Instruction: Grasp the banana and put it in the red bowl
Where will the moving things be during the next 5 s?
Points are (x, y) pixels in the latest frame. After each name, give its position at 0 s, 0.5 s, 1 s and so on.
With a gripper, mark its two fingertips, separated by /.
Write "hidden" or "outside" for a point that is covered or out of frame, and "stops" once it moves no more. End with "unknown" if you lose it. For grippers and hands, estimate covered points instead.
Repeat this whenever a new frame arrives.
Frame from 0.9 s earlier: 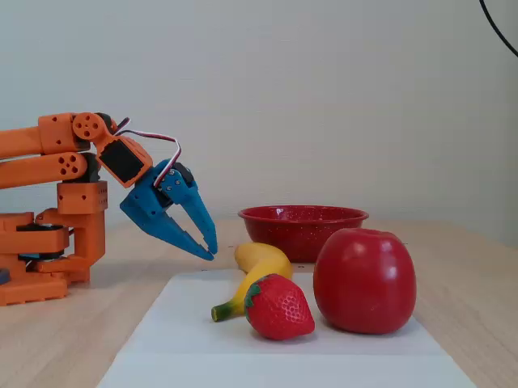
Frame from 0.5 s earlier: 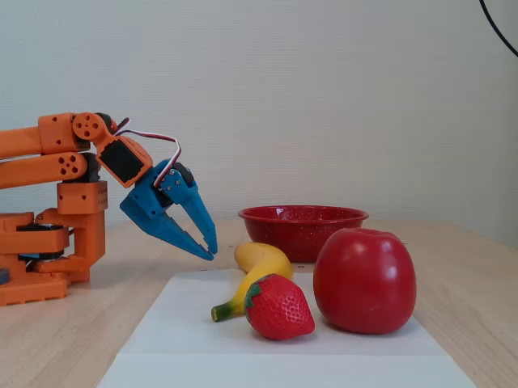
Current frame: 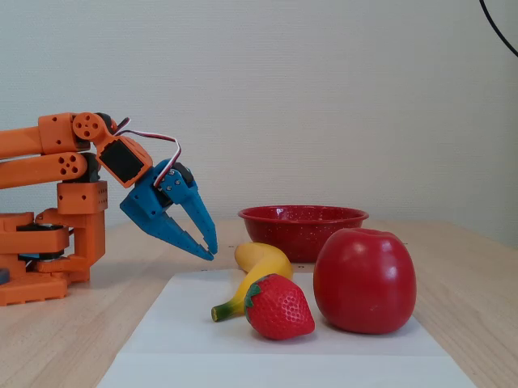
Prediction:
yellow banana: (258, 274) (258, 274) (258, 274) (258, 274) (258, 274) (258, 274) (258, 274) (256, 273) (246, 267) (248, 234) (271, 176)
blue gripper: (213, 259)/(216, 253) (213, 259)/(216, 253) (193, 245)/(199, 240) (202, 244)/(231, 231) (217, 245)/(274, 225) (232, 247)/(317, 218) (238, 268)/(336, 232) (240, 285)/(339, 251) (235, 273)/(302, 265) (240, 238)/(287, 247) (264, 185)/(308, 183)

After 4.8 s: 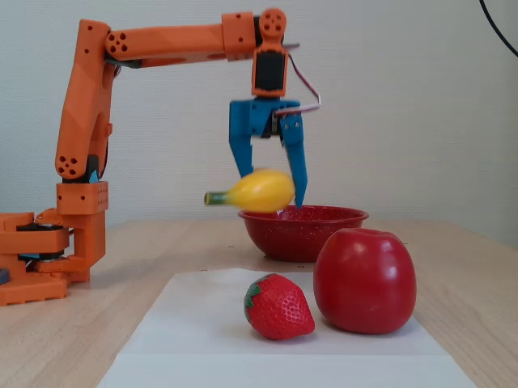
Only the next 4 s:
yellow banana: (258, 191) (291, 154) (300, 164) (302, 192) (299, 208) (298, 210) stops
blue gripper: (251, 196)/(299, 207) (285, 168)/(322, 148) (296, 180)/(325, 151) (295, 201)/(325, 175) (293, 188)/(316, 174) (282, 150)/(293, 143) (257, 153)/(262, 146) (240, 201)/(244, 194) (236, 232)/(238, 225)

